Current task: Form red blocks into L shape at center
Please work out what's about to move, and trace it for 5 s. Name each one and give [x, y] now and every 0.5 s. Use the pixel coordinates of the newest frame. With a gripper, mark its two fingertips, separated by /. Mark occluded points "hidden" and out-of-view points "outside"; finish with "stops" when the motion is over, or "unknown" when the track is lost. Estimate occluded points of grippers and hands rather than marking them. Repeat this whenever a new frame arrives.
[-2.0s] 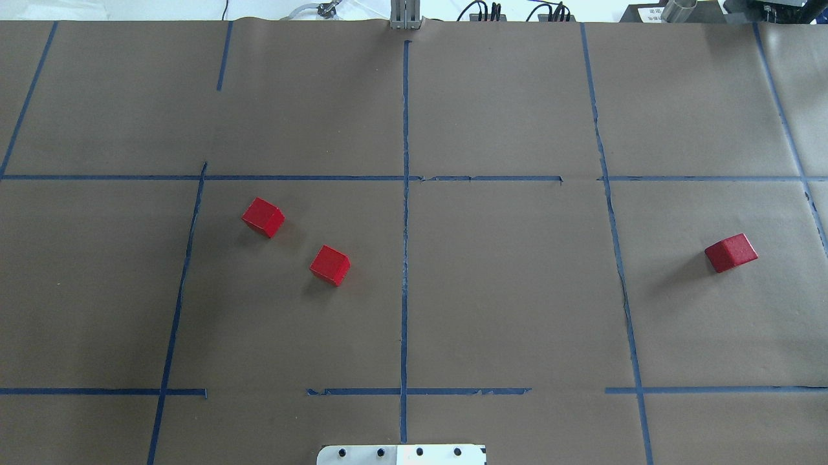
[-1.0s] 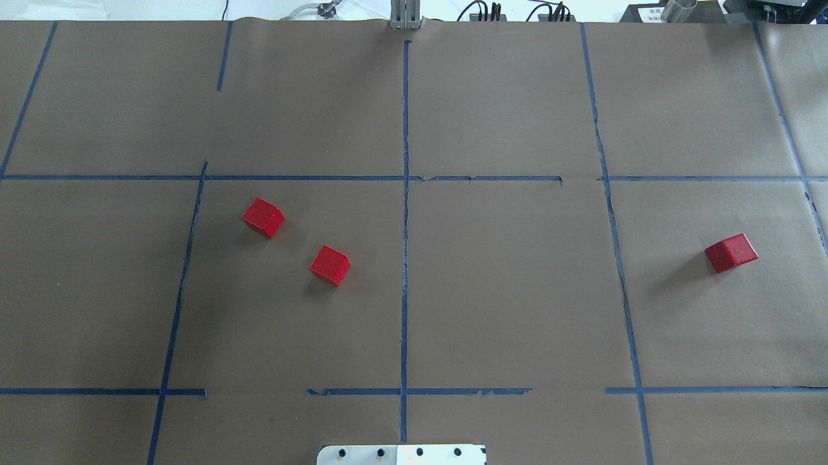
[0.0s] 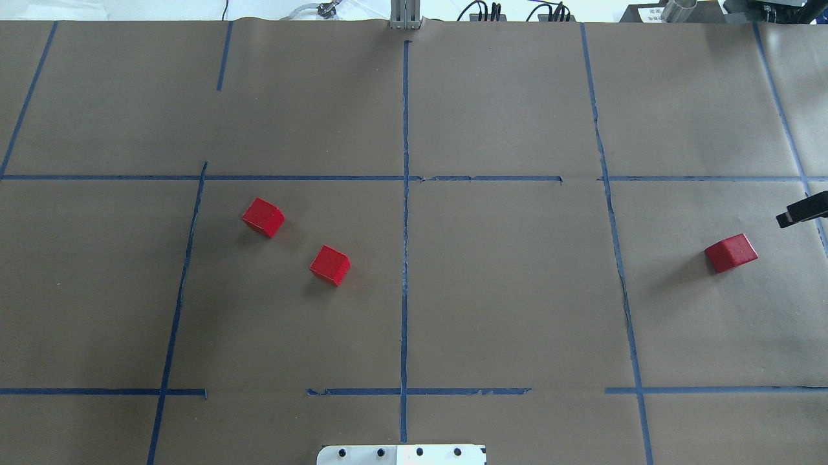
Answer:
red cube: [731, 253] [731, 253] [731, 253] [730, 251] [688, 240] [588, 251] [468, 274] [421, 283] [410, 284] [402, 287] [404, 289]
robot's right gripper: [780, 224]/[823, 215] [726, 247]/[767, 238] [721, 257]/[761, 247] [718, 262]/[755, 252] [686, 247]/[708, 240] [567, 249]/[592, 248] [440, 277]/[469, 281] [387, 285]/[416, 289] [385, 286]/[413, 290] [388, 290]/[416, 293] [388, 293]/[417, 295]

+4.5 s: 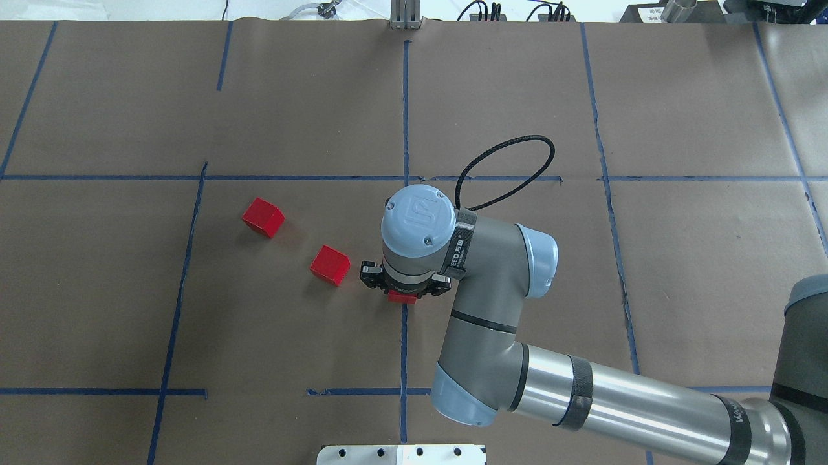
red cube: [330, 265] [330, 265] [330, 265] [330, 265] [330, 265] [330, 265] [330, 265] [330, 265] [330, 266] [342, 259] [361, 248]
robot's left gripper: outside outside outside outside [18, 202]/[59, 218] [181, 224]/[221, 250] [253, 233]/[292, 259] [286, 240]/[325, 263] [306, 249]/[347, 271] [312, 257]/[347, 274] [327, 253]/[353, 264]
robot's right gripper: [388, 290]/[416, 293] [388, 293]/[417, 295] [377, 289]/[425, 291] [396, 274]/[448, 278] [450, 258]/[504, 265] [484, 255]/[537, 260] [493, 256]/[546, 261] stops

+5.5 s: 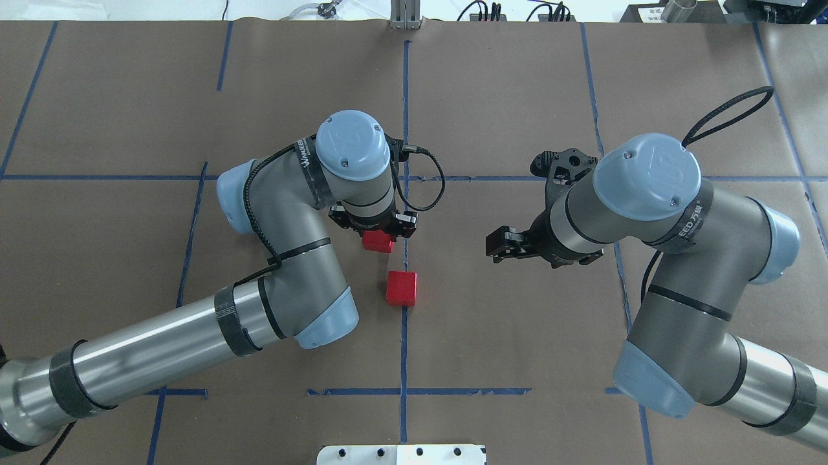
red cube: [379, 236] [396, 257] [402, 264] stops
robot's left gripper: [367, 235]/[395, 239] [389, 262]/[418, 262] [391, 267]/[420, 267] [390, 268]/[419, 268] [390, 267]/[422, 267] [378, 254]/[427, 253] [314, 211]/[362, 219] [257, 193]/[299, 209] [244, 196]/[283, 213] [245, 204]/[282, 220] [259, 209]/[283, 219]
robot's right gripper: [496, 257]/[549, 262] [514, 258]/[567, 263] [535, 257]/[588, 263] stops

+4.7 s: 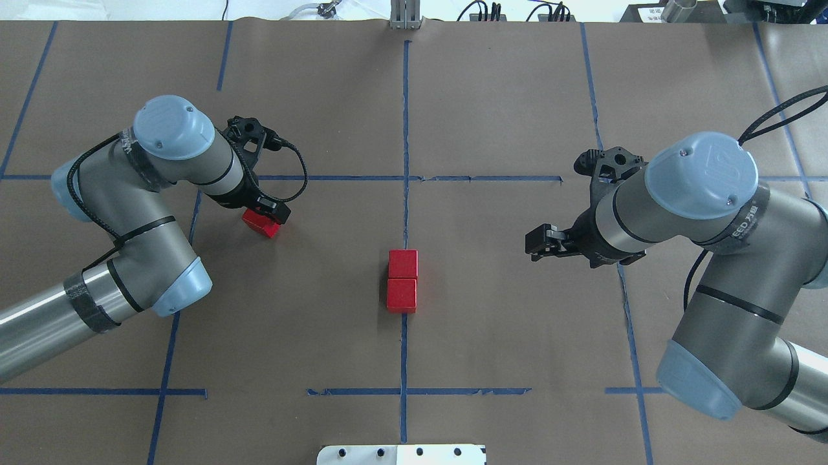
red cube: [263, 217] [263, 217] [278, 211] [326, 238] [345, 264] [353, 265] [361, 266] [369, 265] [371, 267] stops
robot's left gripper: [248, 206]/[282, 221] [263, 208]/[288, 216] [283, 211]/[312, 206] [311, 242]/[335, 224] [334, 275]/[346, 249] [347, 284]/[351, 256] [358, 281]/[359, 253] [364, 280]/[365, 252] [370, 279]/[371, 252] [371, 285]/[371, 258] [370, 289]/[370, 258]

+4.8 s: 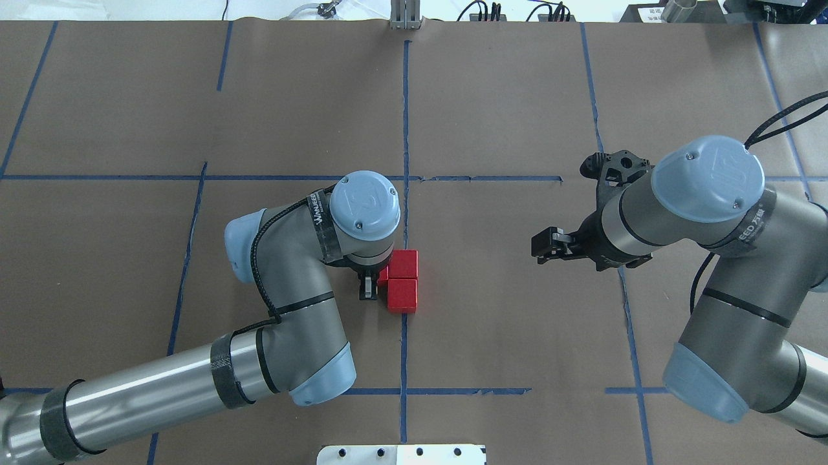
robot's left gripper: [371, 286]/[371, 259] [370, 295]/[370, 248] [366, 277]/[368, 228] [303, 248]/[319, 197] [193, 207]/[232, 167] [44, 178]/[103, 155] outside outside outside stops
robot's right gripper: [540, 258]/[593, 265] [540, 259]/[593, 266] [541, 258]/[595, 264] [572, 240]/[626, 247] [655, 211]/[709, 213] [745, 193]/[795, 189] [823, 205]/outside outside outside outside outside

